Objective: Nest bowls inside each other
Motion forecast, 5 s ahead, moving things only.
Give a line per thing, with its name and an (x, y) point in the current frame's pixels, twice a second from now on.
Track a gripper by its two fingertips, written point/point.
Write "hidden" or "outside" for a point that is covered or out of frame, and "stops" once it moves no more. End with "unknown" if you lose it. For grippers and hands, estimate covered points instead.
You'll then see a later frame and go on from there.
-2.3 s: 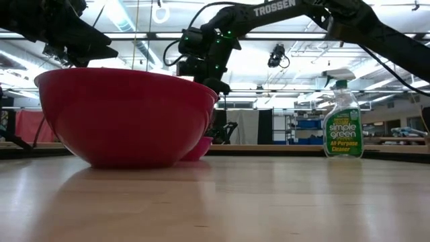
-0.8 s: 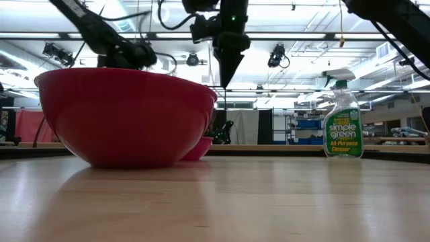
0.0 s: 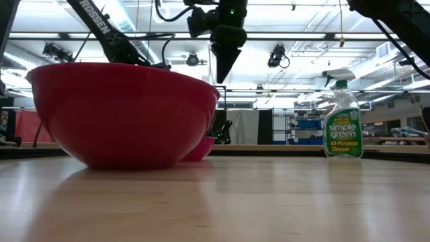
large red bowl: (124, 115) (122, 114) (122, 114) (119, 108) (112, 91) (106, 99) (104, 106) stops
small pink bowl: (192, 148) (192, 148) (192, 148) (192, 148) (192, 148) (183, 147) hidden (117, 32) hidden hidden hidden
robot's left gripper: (159, 154)/(165, 151) (162, 153)/(162, 153) (162, 114)/(162, 114) (172, 130)/(176, 126) (173, 152)/(177, 149) (176, 149)/(176, 149) (179, 121)/(179, 121) (154, 44)/(154, 43) (150, 85)/(148, 85) (147, 109)/(141, 112) (148, 91)/(140, 96)
robot's right gripper: (219, 83)/(219, 83) (218, 83)/(218, 83) (237, 73)/(236, 73) (226, 37)/(227, 39) (239, 71)/(241, 73) (238, 70)/(240, 72) (238, 69)/(240, 72) (236, 59)/(238, 62) (226, 40)/(227, 46) stops

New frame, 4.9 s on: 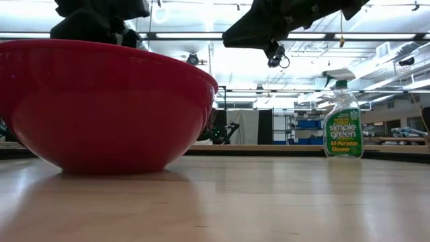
robot's left gripper: (147, 90)/(140, 95) (143, 56)/(134, 59) (111, 39)/(96, 29) (98, 27)/(86, 14) (98, 37)/(85, 25) (87, 23)/(67, 5) (88, 21)/(67, 3) (94, 34)/(78, 23) stops
robot's right gripper: (223, 38)/(224, 44) (229, 22)/(230, 27) (273, 26)/(272, 31) (312, 32)/(310, 38) (333, 26)/(331, 32) (329, 57)/(328, 62) (328, 61)/(328, 65) (334, 71)/(337, 75) (335, 60)/(337, 64) stops

